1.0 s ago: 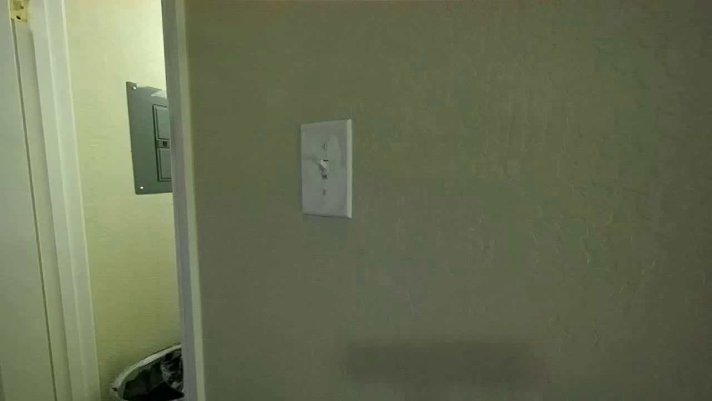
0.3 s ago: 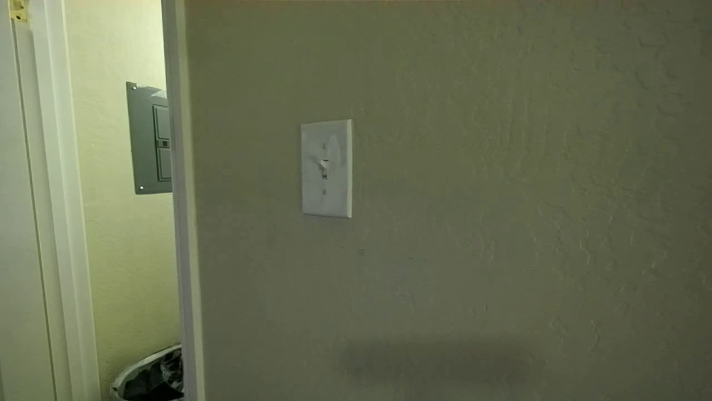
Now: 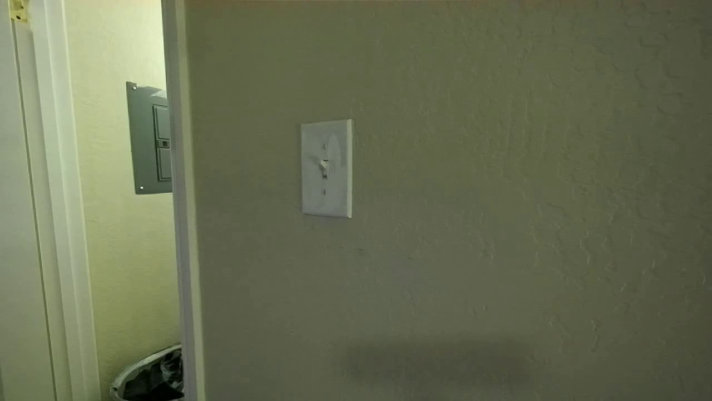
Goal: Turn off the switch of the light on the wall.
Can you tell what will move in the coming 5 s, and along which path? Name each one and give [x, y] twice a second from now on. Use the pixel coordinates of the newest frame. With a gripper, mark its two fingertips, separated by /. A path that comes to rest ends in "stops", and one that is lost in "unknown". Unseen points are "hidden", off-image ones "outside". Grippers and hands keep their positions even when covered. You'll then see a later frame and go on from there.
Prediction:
gripper: outside outside [57, 198]/[40, 188] [74, 205]/[57, 196] [79, 207]/[61, 198] [167, 216]/[140, 210] [249, 193]/[213, 191] [255, 193]/[219, 191] [285, 220]/[246, 213] [310, 194]/[284, 195] [319, 166]/[315, 167]

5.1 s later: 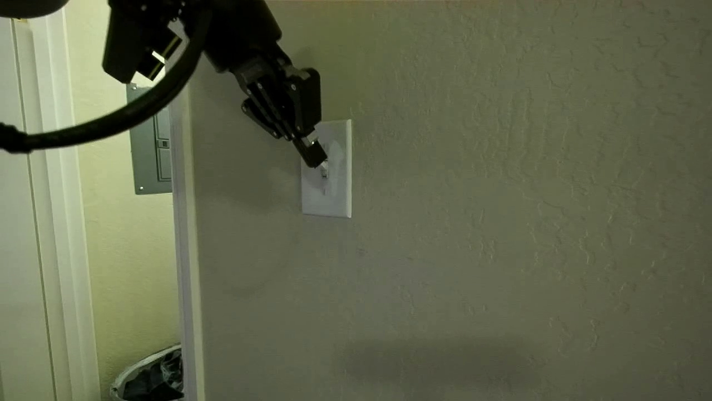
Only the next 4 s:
gripper: [320, 163]/[319, 163] [329, 143]/[326, 143] [316, 144]/[314, 144] [316, 152]/[313, 152] [322, 164]/[320, 164] [318, 178]/[316, 178] [315, 182]/[312, 182] [264, 198]/[262, 197] [208, 229]/[200, 226]

